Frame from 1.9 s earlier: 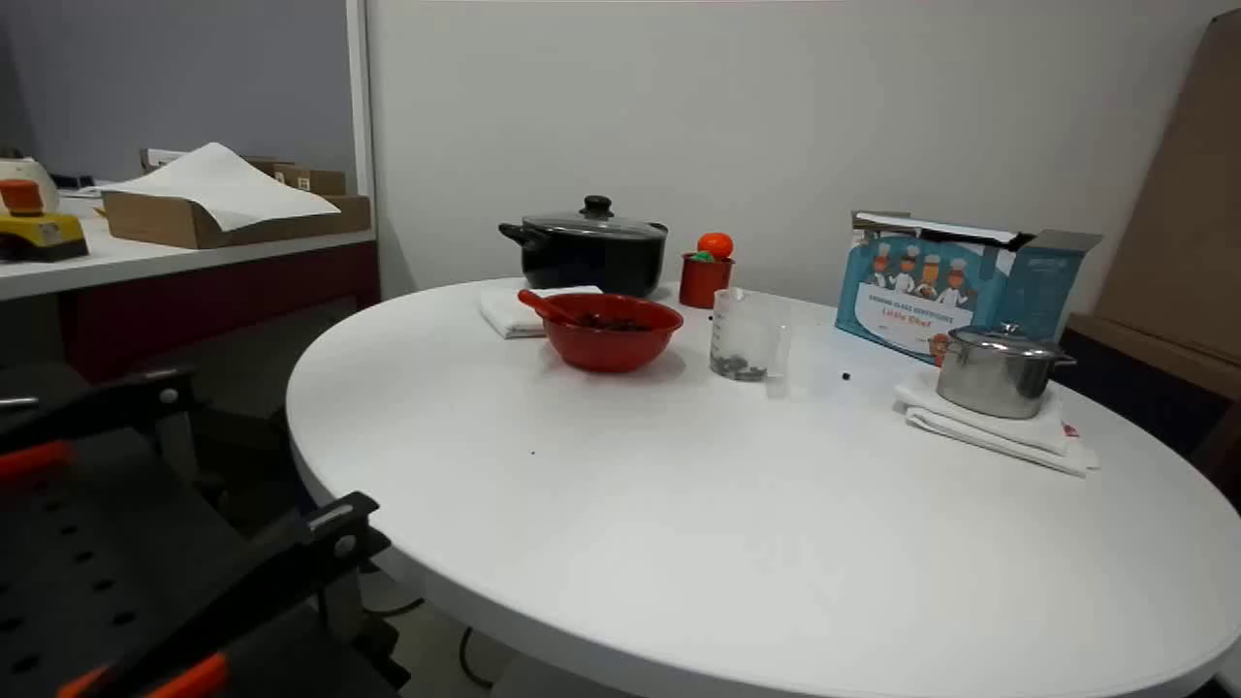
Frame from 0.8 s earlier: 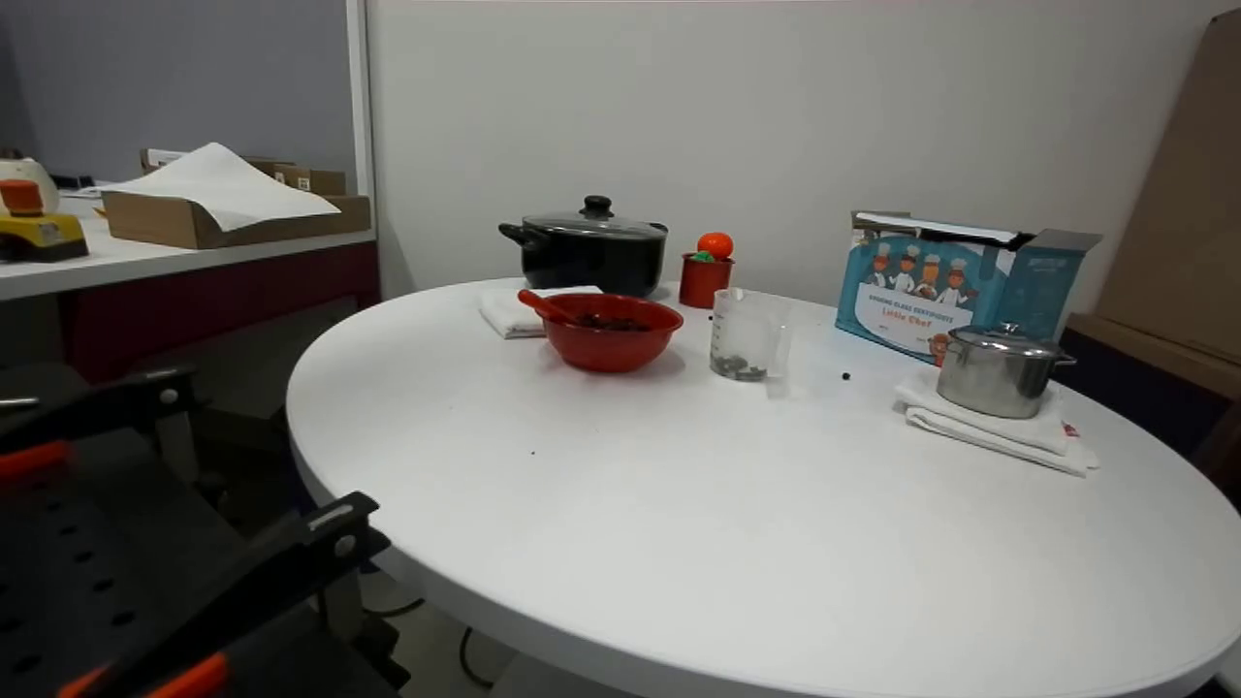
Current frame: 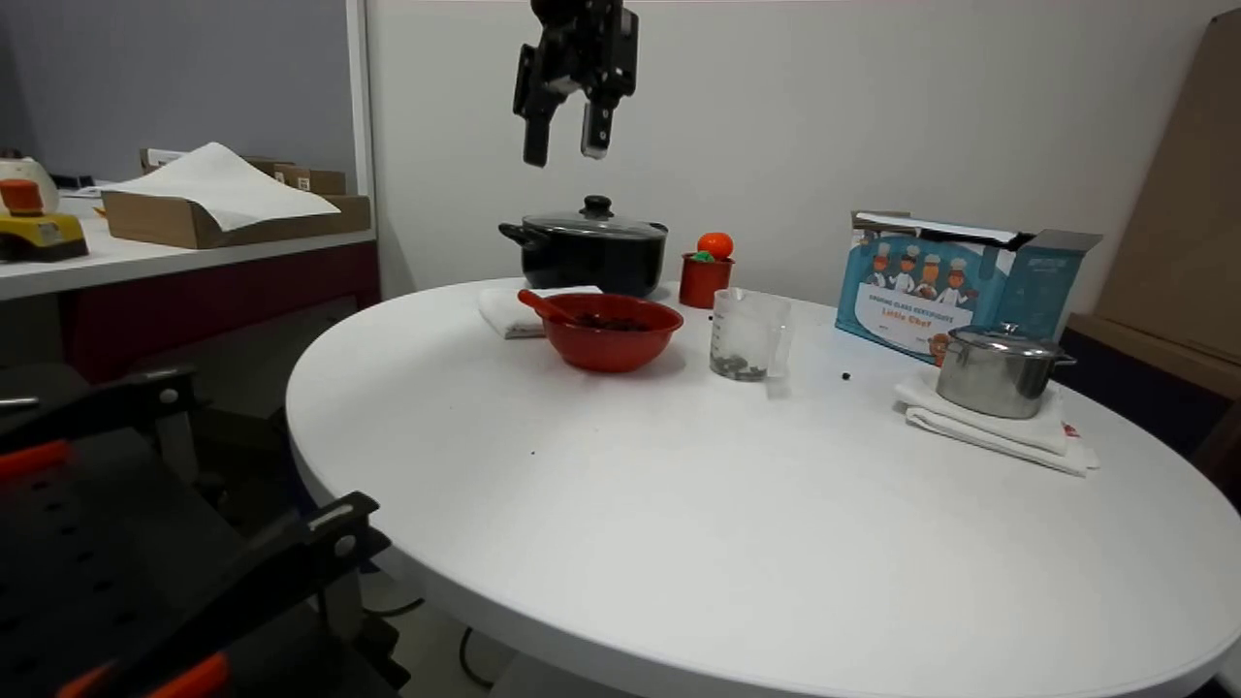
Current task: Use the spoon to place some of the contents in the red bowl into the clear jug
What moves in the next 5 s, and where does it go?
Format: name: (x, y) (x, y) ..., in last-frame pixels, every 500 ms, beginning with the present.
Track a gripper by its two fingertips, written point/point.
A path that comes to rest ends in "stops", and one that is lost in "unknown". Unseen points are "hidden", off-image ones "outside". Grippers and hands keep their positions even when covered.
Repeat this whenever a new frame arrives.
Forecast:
gripper: (594, 157)/(539, 166) (577, 199)/(519, 201) (571, 244)/(509, 243) (571, 259)/(508, 257) (562, 284)/(499, 280) (549, 306)/(497, 301) (528, 317)/(513, 315) (529, 315)/(516, 313) (533, 311)/(520, 309) (529, 309)/(514, 308) (526, 296)/(509, 297)

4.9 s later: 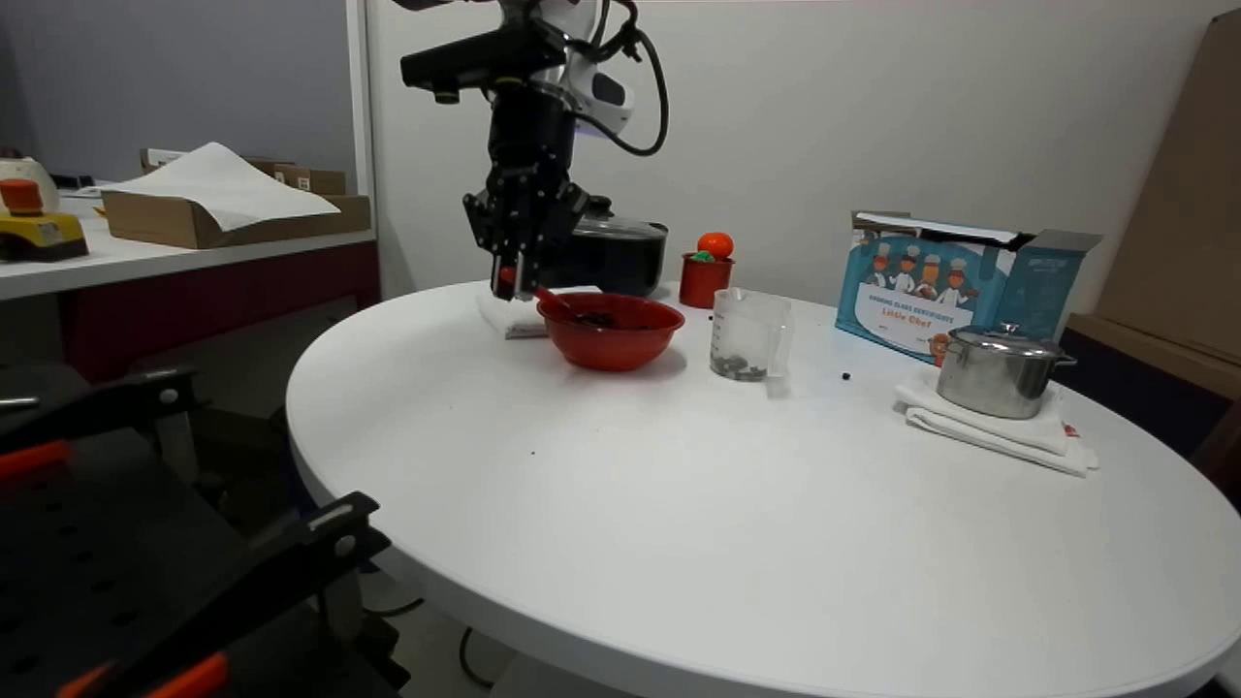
red-handled spoon: (555, 301) (576, 279) (613, 252) (660, 239) (695, 247) (713, 258) (713, 262) (702, 262) (694, 260) (686, 259) (680, 263)
gripper: (524, 299)/(508, 299) (546, 278)/(529, 279) (582, 254)/(566, 255) (631, 231)/(615, 233) (666, 247)/(650, 249) (686, 254)/(670, 257) (678, 256)/(662, 259) (661, 252)/(646, 253) (645, 247)/(633, 247) (642, 238)/(631, 237) (625, 243)/(616, 241)

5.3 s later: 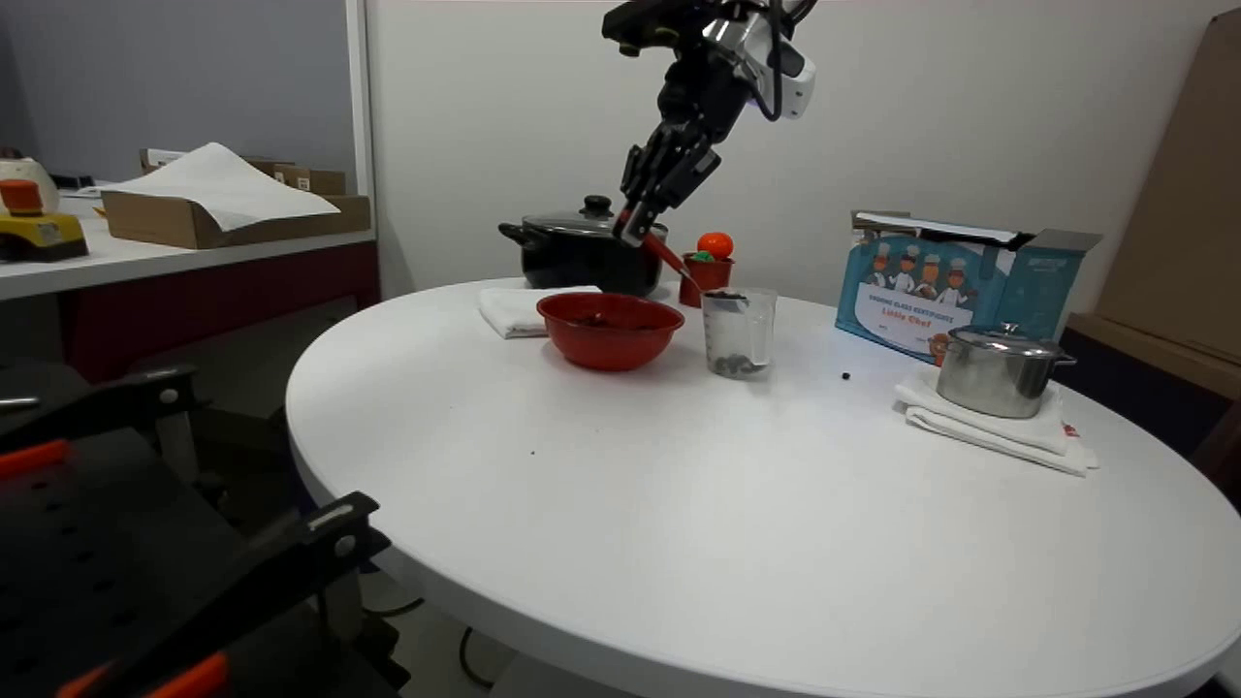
red-handled spoon: (679, 268) (680, 275) (681, 281) (686, 280) (689, 277) (679, 259) (668, 241) (671, 213) (664, 176) (661, 163) (636, 178)
clear measuring jug: (739, 332) (738, 326) (737, 322) (738, 320) (737, 317) (723, 310) (710, 303) stops
gripper: (630, 245)/(621, 243) (634, 247)/(626, 245) (637, 254)/(630, 251) (653, 258)/(647, 254) (654, 247)/(650, 241) (664, 242)/(660, 235) (636, 211)/(631, 205) (635, 188)/(627, 182) (639, 158)/(626, 156) (636, 147)/(622, 148) (608, 164)/(591, 167)

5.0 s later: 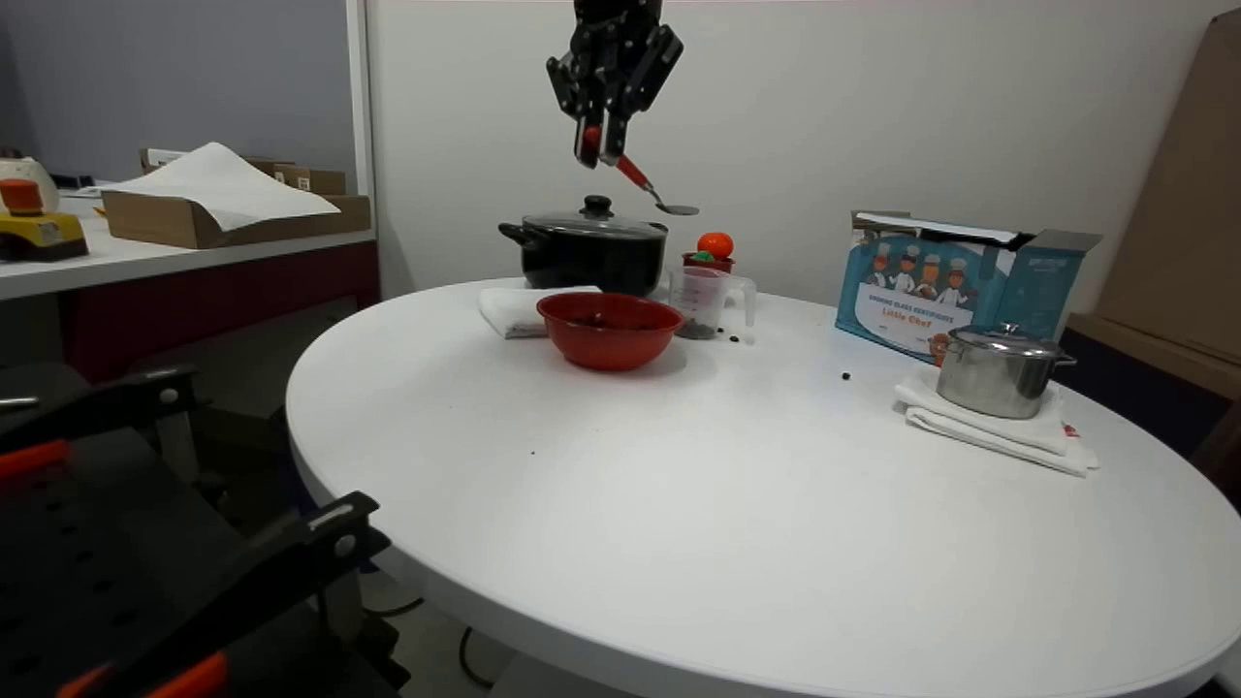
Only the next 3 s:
red-handled spoon: (636, 178) (518, 242) (526, 254) (544, 263) (556, 293) (556, 309) (562, 312)
gripper: (608, 164)/(591, 167) (475, 227)/(455, 228) (476, 248)/(457, 249) (512, 259)/(496, 259) (530, 288)/(515, 288) (540, 285)/(506, 286) (582, 224)/(512, 229)

